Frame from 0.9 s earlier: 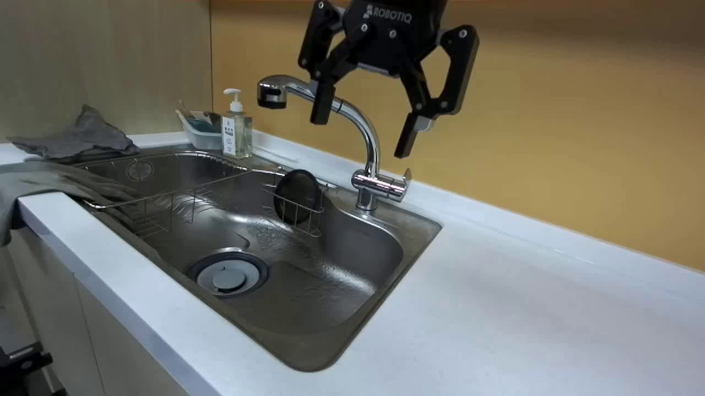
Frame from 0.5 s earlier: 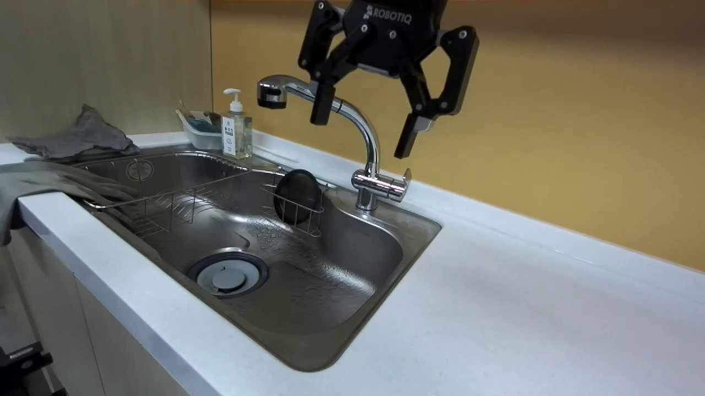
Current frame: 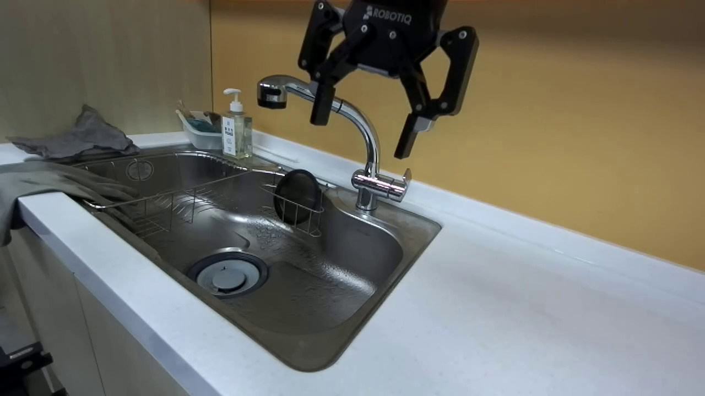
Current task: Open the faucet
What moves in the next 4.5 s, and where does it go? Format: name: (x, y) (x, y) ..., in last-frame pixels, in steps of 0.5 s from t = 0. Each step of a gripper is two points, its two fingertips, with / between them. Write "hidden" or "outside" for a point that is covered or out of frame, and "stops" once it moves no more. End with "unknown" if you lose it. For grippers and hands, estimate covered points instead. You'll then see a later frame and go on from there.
black two-finger gripper: (321, 123)/(401, 156) (363, 126)/(428, 149) (385, 134)/(435, 151) (393, 147)/(436, 162) (393, 152)/(433, 165) (390, 167)/(428, 181) (399, 175)/(436, 188) (410, 180)/(448, 194) (417, 185)/(454, 199) (418, 184)/(454, 198)

